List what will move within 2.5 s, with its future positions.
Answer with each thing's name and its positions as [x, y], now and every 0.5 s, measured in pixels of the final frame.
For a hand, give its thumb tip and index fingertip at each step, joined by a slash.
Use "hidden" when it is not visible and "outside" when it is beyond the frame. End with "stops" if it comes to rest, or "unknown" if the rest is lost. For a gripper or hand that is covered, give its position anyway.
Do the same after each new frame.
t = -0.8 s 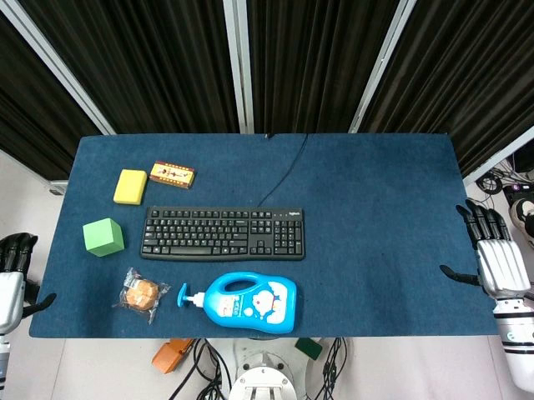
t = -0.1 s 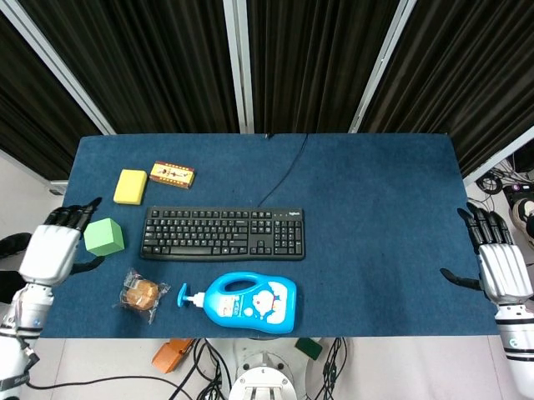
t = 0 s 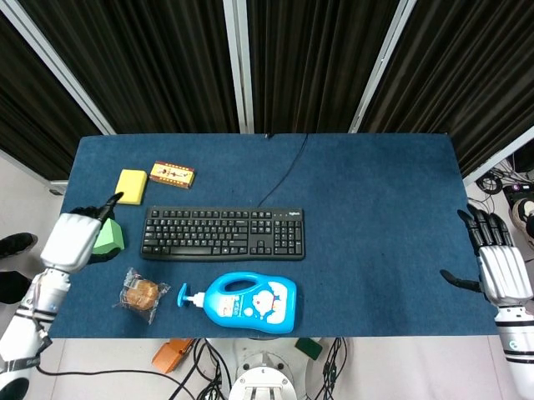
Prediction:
left robot hand: [118, 249]/[122, 193] [168, 226]/[186, 192] [182, 235]/[199, 208] [184, 236]/[200, 211] [183, 234]/[200, 206] [142, 229]/[143, 184]
right robot hand: [442, 272]/[459, 212] [449, 276]/[468, 215] [450, 277]/[469, 217] [450, 277]/[470, 217] [451, 277]/[472, 217] [456, 279]/[478, 219]

